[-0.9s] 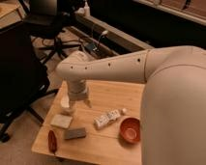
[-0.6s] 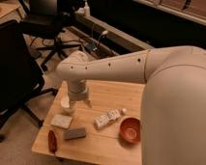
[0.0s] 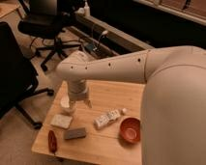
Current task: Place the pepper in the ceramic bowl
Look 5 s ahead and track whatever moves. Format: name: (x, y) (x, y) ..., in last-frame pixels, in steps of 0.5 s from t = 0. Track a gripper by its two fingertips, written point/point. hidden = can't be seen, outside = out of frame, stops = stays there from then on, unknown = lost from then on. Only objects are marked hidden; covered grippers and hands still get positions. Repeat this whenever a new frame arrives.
dark red pepper: (52, 142) (52, 142) (52, 142) (52, 142) (52, 142) (52, 142) (52, 142) (52, 142) (52, 142) (57, 136) (66, 125)
robot's right gripper: (73, 108)/(93, 106) (73, 108)/(93, 106) (73, 108)/(93, 106) (70, 113)/(90, 111) (56, 133)/(78, 129) (43, 145)/(65, 137) (40, 145)/(61, 137) (40, 146)/(60, 137) (41, 146)/(60, 137) (48, 142)/(55, 139) (60, 130)/(62, 129)

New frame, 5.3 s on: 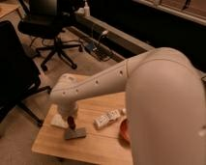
dark red pepper: (70, 119) (89, 115) (105, 114) (119, 115) (131, 117) (132, 117) (132, 117) (132, 118) stops
robot's right gripper: (69, 119)/(71, 118) (87, 112)/(89, 112) (105, 111)/(107, 111) (120, 112)/(122, 112) (130, 111)/(135, 111) (130, 110)/(136, 111) (130, 110)/(136, 111) (128, 111)/(136, 112) (128, 111)/(136, 112) (122, 110)/(143, 113) (120, 110)/(145, 113)

